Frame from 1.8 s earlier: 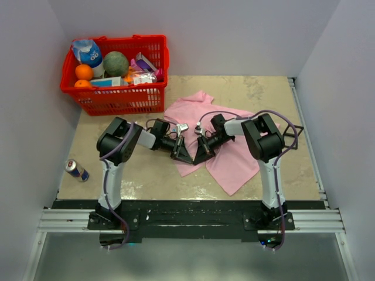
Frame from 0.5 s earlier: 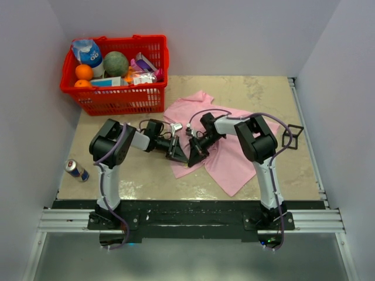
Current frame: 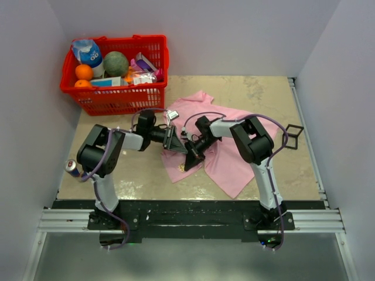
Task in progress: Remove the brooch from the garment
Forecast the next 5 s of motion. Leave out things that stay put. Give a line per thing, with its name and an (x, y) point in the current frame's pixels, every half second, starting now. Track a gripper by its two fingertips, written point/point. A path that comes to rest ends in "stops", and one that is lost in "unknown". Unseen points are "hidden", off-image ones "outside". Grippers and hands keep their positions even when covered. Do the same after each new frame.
gold brooch: (182, 167) (182, 167) (183, 166) (186, 163) (187, 162) stops
robot's left gripper: (187, 152)/(188, 152) (179, 161)/(179, 161) (177, 167)/(177, 167) (183, 161)/(183, 161) (186, 160)/(186, 160) (184, 165)/(184, 165) stops
robot's right gripper: (186, 170)/(186, 170) (186, 170)/(186, 170) (186, 168)/(187, 168) (189, 165)/(189, 165) stops

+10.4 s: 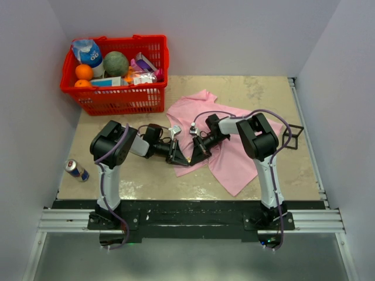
gold brooch: (189, 161) (189, 162) (189, 163) (189, 163) hidden (189, 163) (190, 146) (189, 134) stops
robot's left gripper: (189, 164)/(189, 164) (190, 162)/(190, 162) (189, 162)/(190, 161) (194, 162)/(194, 162) (193, 165)/(193, 165) (169, 136)/(170, 141) (175, 140)/(180, 147) (184, 128)/(186, 137) (191, 134)/(192, 142) (188, 137)/(187, 141) (189, 134)/(189, 137)
robot's right gripper: (191, 165)/(191, 165) (191, 165)/(191, 165) (192, 165)/(192, 165) (194, 165)/(194, 165) (191, 165)/(191, 165) (191, 166)/(191, 166) (194, 153)/(194, 153) (191, 136)/(191, 136) stops

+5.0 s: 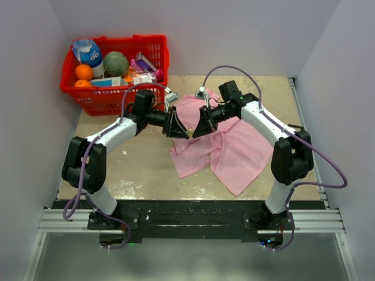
robot's left gripper: (189, 133)/(189, 137) (190, 133)/(191, 137) (192, 134)/(193, 137) (193, 133)/(194, 135) (194, 133)/(194, 135) (193, 134)/(193, 136) (192, 136)/(192, 137) (192, 136)/(192, 137) (192, 136)/(192, 137) (193, 136)/(193, 136) (196, 137)/(196, 139)

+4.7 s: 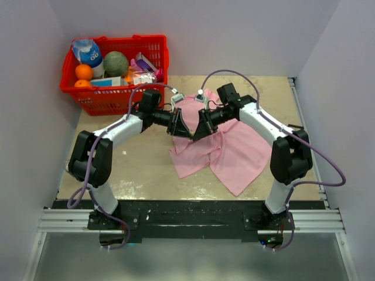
gold brooch: (191, 134) (190, 135) (192, 133) (205, 125) hidden hidden hidden hidden hidden hidden hidden
black frame display box: (292, 136) (292, 136) (292, 136) (292, 136) (292, 136) (292, 136) (292, 136) (292, 136) (292, 136) hidden (272, 105)
robot's left gripper: (193, 136)/(193, 137) (194, 137)/(194, 140) (168, 118)/(170, 123) (169, 120)/(172, 125) (183, 117)/(186, 124) (186, 114)/(191, 123) (187, 115)/(191, 124) (185, 116)/(190, 125) (185, 119)/(190, 127) (186, 119)/(190, 127) (186, 121)/(192, 131)
robot's right gripper: (193, 140)/(193, 140) (191, 141)/(191, 141) (191, 139)/(191, 139) (216, 126)/(216, 126) (266, 127)/(266, 127) (298, 139)/(298, 139) (304, 138)/(304, 138) (300, 136)/(301, 136) (300, 137)/(300, 137) (294, 148)/(294, 148) (297, 131)/(297, 131)

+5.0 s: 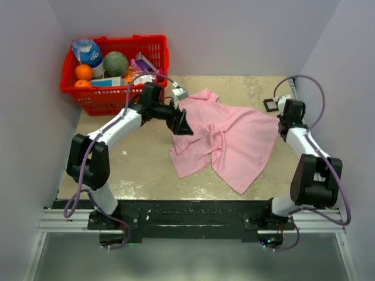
black frame display box: (272, 105) (272, 105) (272, 105) (272, 105) hidden (272, 105) (272, 105) (272, 105) (272, 104) (270, 102) (258, 100)
robot's left gripper: (187, 123)/(193, 133) (202, 125)/(208, 140) (186, 127)/(194, 145) (173, 138)/(182, 153) (173, 133)/(182, 147) (174, 131)/(183, 146) (173, 132)/(182, 147) (173, 132)/(182, 147) (173, 132)/(183, 146) (183, 123)/(192, 137) (189, 122)/(197, 135)
robot's right gripper: (298, 128)/(298, 128) (293, 101)/(293, 101) (272, 125)/(273, 125) (251, 154)/(260, 150) (265, 114)/(270, 112) (268, 103)/(273, 101) (266, 99)/(272, 98) (262, 100)/(267, 99) (265, 101)/(267, 101) (265, 102)/(267, 102) (259, 104)/(259, 104)

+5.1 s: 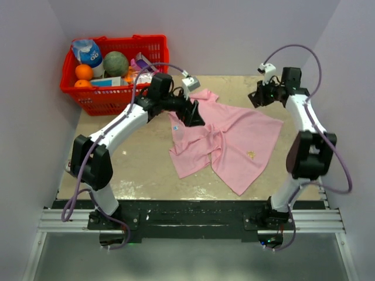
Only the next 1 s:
black frame display box: (255, 99) (242, 97) (228, 94)
robot's left gripper: (196, 112)/(204, 124) (210, 103)/(211, 108) (219, 100)/(220, 104)
robot's right gripper: (253, 100)/(253, 100) (231, 100)/(232, 100) (226, 94)/(227, 94)

